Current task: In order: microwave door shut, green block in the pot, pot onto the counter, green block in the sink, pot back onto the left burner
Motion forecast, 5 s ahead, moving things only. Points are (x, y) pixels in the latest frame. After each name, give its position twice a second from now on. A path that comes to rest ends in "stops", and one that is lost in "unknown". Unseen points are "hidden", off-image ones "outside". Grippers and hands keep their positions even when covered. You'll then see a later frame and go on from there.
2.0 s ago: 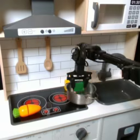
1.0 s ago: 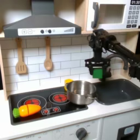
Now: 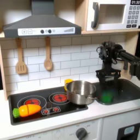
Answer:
green block: (107, 97) (106, 103) (106, 105) stops
steel pot: (81, 93) (81, 93) (81, 93) (81, 93) (81, 93) (81, 93) (79, 93) (75, 94) (70, 95) (65, 96) (59, 95)
gripper: (108, 82) (104, 80) (94, 74) (83, 77) (82, 85) (82, 92) (76, 90) (69, 91) (63, 92) (59, 92) (54, 93)

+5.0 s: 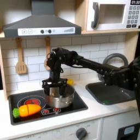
steel pot: (59, 95) (55, 96) (51, 96) (50, 96) stops
gripper: (54, 93) (48, 93) (45, 93) (43, 93) (46, 90) (50, 81) (57, 77) (56, 84) (56, 91) (54, 92) (61, 84)

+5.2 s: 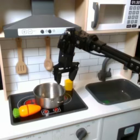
gripper: (65, 79) (77, 66) (84, 55) (87, 49) (90, 43) (94, 37) (95, 33) (95, 29) (96, 26) (95, 24) (95, 24)

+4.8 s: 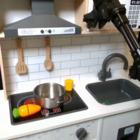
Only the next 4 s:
gripper: (95, 24) (95, 25) (95, 25) (96, 26) (96, 26) (97, 26) (100, 25) (97, 36) (90, 53)

